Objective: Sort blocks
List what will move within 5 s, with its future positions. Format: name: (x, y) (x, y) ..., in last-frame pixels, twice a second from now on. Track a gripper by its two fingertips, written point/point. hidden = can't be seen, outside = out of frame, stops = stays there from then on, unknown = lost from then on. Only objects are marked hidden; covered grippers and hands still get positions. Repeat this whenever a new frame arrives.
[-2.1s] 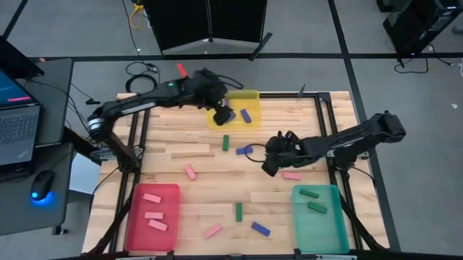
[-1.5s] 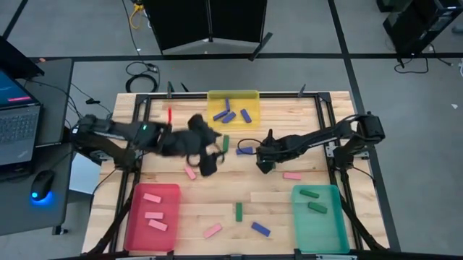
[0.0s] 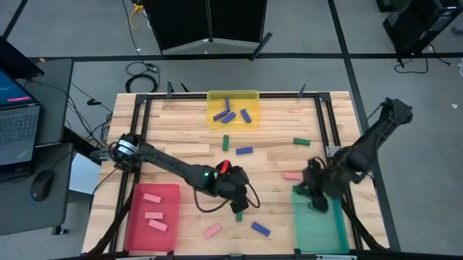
robot's left gripper: (241, 178)/(247, 191) (235, 182)/(243, 194) (234, 206)/(245, 215) (237, 209)/(248, 216) (243, 209)/(248, 214) (244, 206)/(254, 217) (246, 205)/(256, 217) (243, 207)/(253, 217) (244, 206)/(252, 217) (253, 203)/(258, 215) (249, 208)/(253, 222)
robot's right gripper: (298, 193)/(298, 188) (319, 215)/(320, 203) (316, 217)/(315, 199) (316, 220)/(312, 204) stops

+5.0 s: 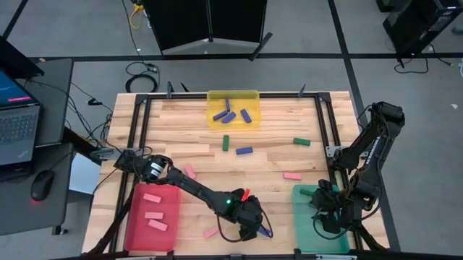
blue block: (263, 230) (263, 229) (272, 221) (280, 220) (280, 220) (280, 220) (280, 220) hidden (280, 220) hidden hidden
robot's left gripper: (249, 208)/(253, 222) (248, 209)/(253, 225) (244, 206)/(248, 219) (244, 207)/(246, 211) (285, 201)/(287, 206) (304, 198)/(305, 202) (301, 189)/(306, 204) (275, 185)/(279, 195) (250, 175)/(254, 184) (228, 170)/(231, 177) (221, 161)/(223, 168)
robot's right gripper: (313, 219)/(311, 204) (313, 218)/(311, 204) (313, 218)/(311, 204) (312, 218)/(311, 204) (310, 215)/(306, 200) (313, 213)/(307, 195) (311, 214)/(306, 196) (296, 222)/(294, 205) (279, 223)/(282, 209) (275, 218)/(282, 206) (276, 219)/(284, 208)

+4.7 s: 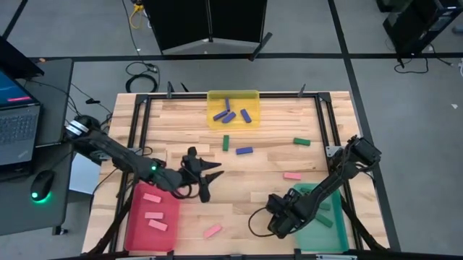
robot's left gripper: (222, 164)/(224, 171) (222, 159)/(224, 166) (223, 156)/(225, 162) (223, 156)/(226, 162) (224, 155)/(226, 162) (224, 155)/(226, 162) (211, 144)/(214, 150) (202, 150)/(205, 155) (195, 154)/(196, 166) (195, 162)/(191, 174) (192, 169)/(189, 178)
robot's right gripper: (275, 218)/(282, 206) (279, 222)/(285, 210) (279, 219)/(283, 210) (276, 215)/(278, 208) (278, 215)/(279, 207) (275, 211)/(276, 205) (242, 174)/(242, 168) (233, 103)/(236, 97) (231, 89)/(236, 80) (236, 96)/(237, 83) (251, 108)/(252, 93)

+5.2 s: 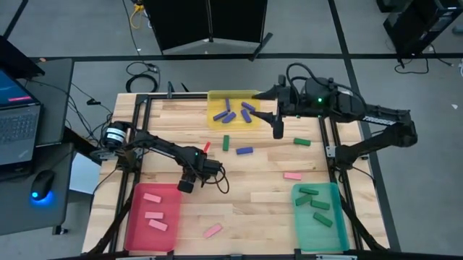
blue block: (245, 150) (245, 150) (245, 150) (245, 150) hidden hidden hidden (241, 111) (239, 106) (233, 103) (232, 103)
blue block: (227, 105) (227, 105) (227, 105) (227, 105) (227, 105) (227, 105) (227, 105) (227, 105) (227, 105) (218, 104) (216, 104)
robot's left gripper: (193, 171)/(191, 176) (201, 168)/(200, 173) (166, 203)/(165, 208) (153, 217)/(154, 222) (170, 208)/(171, 227) (200, 181)/(205, 197) (210, 167)/(217, 180) (209, 174)/(215, 186) (213, 193)/(217, 207) (213, 216)/(216, 233) (210, 220)/(214, 236)
robot's right gripper: (250, 113)/(252, 98) (251, 128)/(251, 112) (250, 157)/(249, 144) (244, 175)/(243, 161) (240, 170)/(240, 157) (243, 156)/(244, 145) (244, 154)/(244, 150) (240, 117)/(242, 113) (237, 98)/(244, 89) (240, 94)/(247, 83) (252, 114)/(257, 99)

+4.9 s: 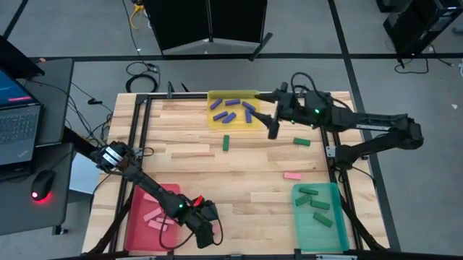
pink block: (213, 231) (213, 231) hidden hidden hidden hidden hidden hidden (169, 210) stops
green block: (302, 142) (302, 142) (302, 142) (302, 142) (302, 142) (302, 142) (302, 142) (302, 142) (301, 143) (298, 147) (305, 178)
robot's left gripper: (210, 220)/(214, 236) (210, 221)/(212, 238) (208, 220)/(210, 227) (206, 210)/(207, 215) (182, 209)/(182, 214) (156, 217)/(158, 222) (166, 205)/(169, 223) (192, 165)/(201, 180) (204, 155)/(213, 167) (212, 144)/(221, 155) (216, 141)/(225, 149)
robot's right gripper: (250, 110)/(254, 95) (257, 120)/(263, 104) (257, 121)/(262, 105) (257, 121)/(262, 105) (268, 143)/(272, 129) (287, 137)/(294, 127) (296, 145)/(303, 136) (296, 146)/(304, 136) (297, 146)/(300, 142) (295, 139)/(298, 136) (304, 179)/(304, 175)

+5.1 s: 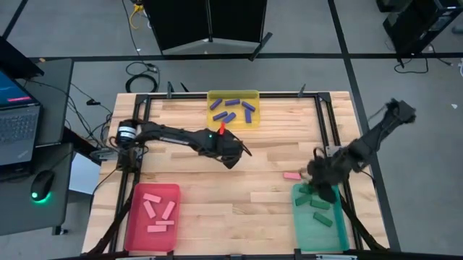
green block: (308, 188) (316, 208) (313, 212) stops
green block: hidden hidden hidden hidden hidden hidden (299, 199) (304, 205) (302, 211) stops
robot's left gripper: (219, 143)/(227, 151) (217, 139)/(227, 145) (221, 140)/(233, 146) (223, 144)/(233, 148) (230, 146)/(234, 148) (274, 177)/(277, 181) (299, 197)/(300, 202) (299, 197)/(302, 211) (296, 192)/(298, 204) (251, 171)/(251, 172) (201, 143)/(201, 144)
robot's right gripper: (308, 189)/(308, 185) (319, 218)/(318, 203) (315, 221)/(313, 205) (313, 221)/(311, 206) (317, 220)/(312, 203) (316, 200)/(310, 180) (308, 186)/(304, 165) (302, 183)/(299, 162) (300, 174)/(302, 156) (291, 182)/(293, 167) (283, 181)/(285, 167)

